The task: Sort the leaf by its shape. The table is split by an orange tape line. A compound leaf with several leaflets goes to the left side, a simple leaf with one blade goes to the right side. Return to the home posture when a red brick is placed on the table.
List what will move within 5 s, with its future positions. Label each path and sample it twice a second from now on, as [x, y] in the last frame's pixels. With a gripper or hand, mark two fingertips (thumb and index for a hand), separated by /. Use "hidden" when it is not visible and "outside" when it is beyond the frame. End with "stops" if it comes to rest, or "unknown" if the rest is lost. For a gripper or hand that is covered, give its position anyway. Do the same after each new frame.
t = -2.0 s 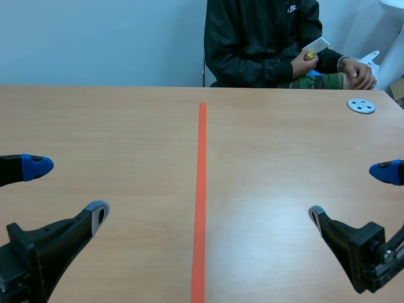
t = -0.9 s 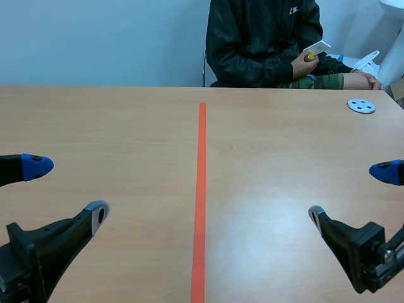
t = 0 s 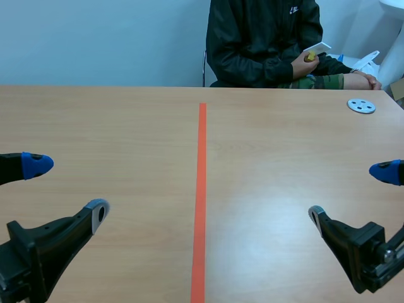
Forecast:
round leaf card on yellow brick: [316, 51] [315, 47] [268, 65] [193, 198] [198, 219] stops
hand on the left: [310, 52]/[318, 57] [308, 49]/[317, 53] [264, 73]/[269, 87] [203, 185]/[181, 207] [222, 190]/[200, 196] [266, 107]/[257, 120] [292, 84]/[287, 93] [318, 61]/[316, 66] stops
robot's left gripper: [52, 168]/[102, 201] [52, 168]/[102, 201] [52, 168]/[102, 201] [52, 168]/[102, 201] [52, 168]/[102, 201] [53, 175]/[103, 209] [55, 172]/[103, 209] [87, 195]/[130, 235] [120, 207]/[158, 240] [155, 213]/[188, 251] [185, 204]/[218, 242]

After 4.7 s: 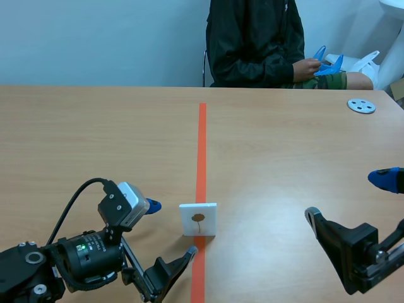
round leaf card on yellow brick: [198, 219] [199, 220] [200, 220] [198, 203] [132, 147] [74, 140] [35, 154] [26, 168] [31, 169] stops
lobed leaf card on red brick: hidden hidden hidden hidden hidden hidden hidden hidden [331, 39] [321, 37] [311, 35]
hand on the left: [320, 62]/[319, 67] [320, 62]/[319, 67] [320, 62]/[319, 66] [320, 62]/[319, 66] [320, 62]/[319, 66] [320, 62]/[319, 66] [320, 62]/[319, 66] [320, 62]/[319, 66] [317, 59]/[318, 63] [310, 52]/[315, 55] [303, 45]/[311, 46]
hand on the right: outside outside outside outside outside outside outside outside [335, 36]/[339, 35] [339, 38]/[342, 41] [343, 39]/[344, 47]
robot's left gripper: [162, 210]/[195, 246] [191, 204]/[223, 241] [203, 217]/[208, 224] [206, 214]/[206, 214] [142, 141]/[142, 141] [68, 132]/[68, 133] [35, 145]/[35, 145] [27, 164]/[28, 164] [19, 164]/[37, 162] outside/[41, 138] [69, 150]/[107, 172]

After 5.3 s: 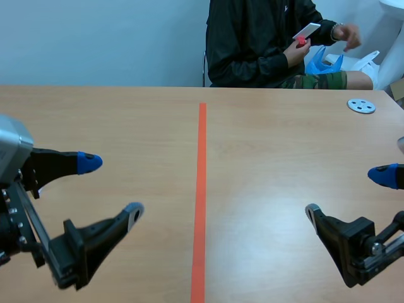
lobed leaf card on red brick: [306, 33] [306, 44] [213, 153] [199, 220] [199, 224] [199, 226] [199, 226] [199, 226] [207, 217] [231, 192] [254, 166]
hand on the left: [299, 41]/[309, 41] [298, 51]/[310, 52] [205, 148]/[198, 168] [211, 207]/[186, 220] [288, 115]/[273, 132] [333, 60]/[325, 78] [330, 61]/[324, 74] [328, 63]/[324, 70] [324, 62]/[323, 67] [317, 57]/[320, 60] [310, 52]/[318, 53]
hand on the right: [345, 40]/[346, 51] [362, 83]/[372, 89] outside outside outside outside outside outside outside outside [321, 15]/[316, 28]
robot's left gripper: [101, 167]/[138, 204] [122, 183]/[159, 217] [121, 181]/[159, 216] stops
robot's right gripper: [314, 207]/[372, 176] [314, 207]/[372, 176] [314, 207]/[372, 176] [314, 207]/[372, 176] [303, 200]/[356, 165] [259, 226]/[300, 188] [213, 250]/[245, 206] [181, 254]/[213, 207] [187, 244]/[201, 223] [195, 234]/[196, 232] [226, 184]/[228, 182]

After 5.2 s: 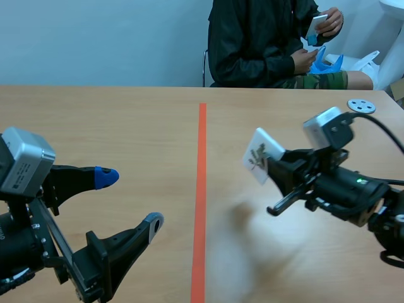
lobed leaf card on red brick: [264, 156] [331, 139] [358, 148] [360, 159] [358, 163] [356, 165] [356, 165] hidden hidden hidden hidden
narrow leaf card on blue brick: [316, 29] [323, 37] [326, 40] [326, 39] [326, 39] [326, 39] [326, 40] [314, 31] [251, 70] [204, 157] [200, 194]
hand on the left: [307, 51]/[317, 51] [311, 52]/[320, 54] [312, 53]/[321, 55] [312, 53]/[322, 55] [313, 53]/[322, 56] [313, 53]/[322, 56] [313, 53]/[322, 55] [304, 48]/[315, 50] [244, 92]/[250, 102] [209, 165]/[195, 179] [216, 197]/[181, 207]
hand on the right: [321, 15]/[316, 28] [331, 24]/[326, 35] [335, 26]/[329, 38] [336, 24]/[330, 39] [336, 24]/[330, 39] [335, 24]/[330, 40] [335, 24]/[330, 41] [346, 38]/[344, 49] [360, 63]/[364, 71] [365, 76]/[371, 85] [365, 78]/[371, 87]
robot's left gripper: [119, 180]/[157, 213] [119, 180]/[157, 213] [119, 180]/[157, 213] [119, 180]/[157, 213] [119, 180]/[157, 213] [119, 180]/[157, 213] [119, 180]/[157, 213] [119, 179]/[159, 210] [112, 175]/[154, 202] [112, 175]/[154, 202] [113, 181]/[154, 209]
robot's right gripper: [270, 155]/[272, 154] [351, 137]/[354, 137] [367, 148]/[370, 148] [363, 156]/[366, 157] [355, 158]/[372, 160] [338, 129]/[384, 132] [319, 134]/[366, 123] [269, 174]/[312, 154] [248, 180]/[290, 158] [251, 183]/[294, 159] [253, 183]/[296, 159]

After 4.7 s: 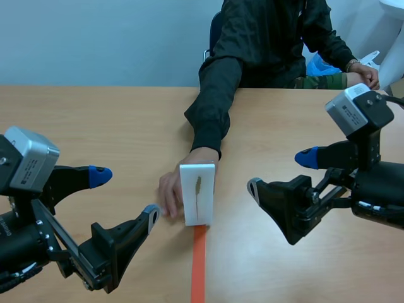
narrow leaf card on blue brick: [198, 194] [201, 194] [201, 194] [201, 194] [201, 195] [201, 195] [202, 187] [129, 147] [43, 139] [17, 160] [12, 180]
large branched leaf card on blue brick: hidden hidden hidden hidden hidden hidden hidden hidden hidden [330, 66] [339, 40]
hand on the left: [210, 193]/[184, 206] [220, 199]/[179, 208] [287, 112]/[270, 119] [329, 60]/[326, 67] [331, 63]/[327, 69] [333, 64]/[330, 70] [332, 65]/[329, 71] [333, 65]/[329, 71] [333, 65]/[329, 71] [333, 66]/[330, 71] [331, 63]/[329, 69]
hand on the right: [365, 78]/[371, 87] [365, 78]/[371, 87] [349, 73]/[358, 82] [339, 70]/[350, 79] [339, 69]/[350, 77] outside outside outside outside outside [345, 28]/[354, 25]
robot's left gripper: [112, 178]/[154, 206] [113, 182]/[154, 210] [116, 196]/[153, 223] [158, 192]/[190, 221] [190, 189]/[220, 219] [198, 198]/[206, 206] [202, 202]/[202, 202] [146, 151]/[147, 151] [43, 145]/[44, 145] [24, 174]/[25, 174] [18, 191]/[19, 191]

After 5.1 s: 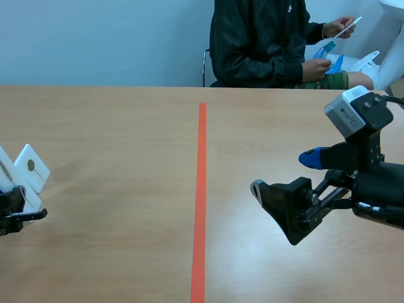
large branched leaf card on blue brick: [342, 33] [328, 33] [317, 34] [312, 37] [281, 53] [206, 152] [197, 192] [199, 196] stops
hand on the left: [330, 62]/[328, 68] [317, 50]/[325, 55] [308, 46]/[321, 51] [305, 52]/[314, 59] [273, 69]/[277, 81] [217, 153]/[201, 165] [213, 189]/[178, 198] [249, 148]/[222, 157] [291, 93]/[279, 101] [318, 61]/[315, 68] [321, 63]/[317, 69]
hand on the right: [345, 28]/[354, 25] [339, 28]/[334, 31] [337, 33]/[327, 40] [341, 46]/[341, 54] [339, 64]/[344, 72] [341, 76]/[347, 84] [342, 78]/[348, 86] [333, 73]/[339, 81] [322, 67]/[327, 75] [314, 60]/[318, 68] [311, 51]/[312, 58]
robot's left gripper: [18, 191]/[19, 191] [2, 190]/[33, 185] outside [10, 101]/[67, 122] [98, 160]/[150, 184] [107, 174]/[159, 197] stops
robot's right gripper: [256, 185]/[300, 160] [256, 185]/[300, 160] [256, 185]/[300, 160] [256, 185]/[300, 160] [283, 182]/[332, 158] [295, 168]/[350, 150] [297, 170]/[353, 151] [278, 190]/[330, 165] [230, 208]/[270, 175] [192, 222]/[227, 186] [191, 216]/[212, 192]

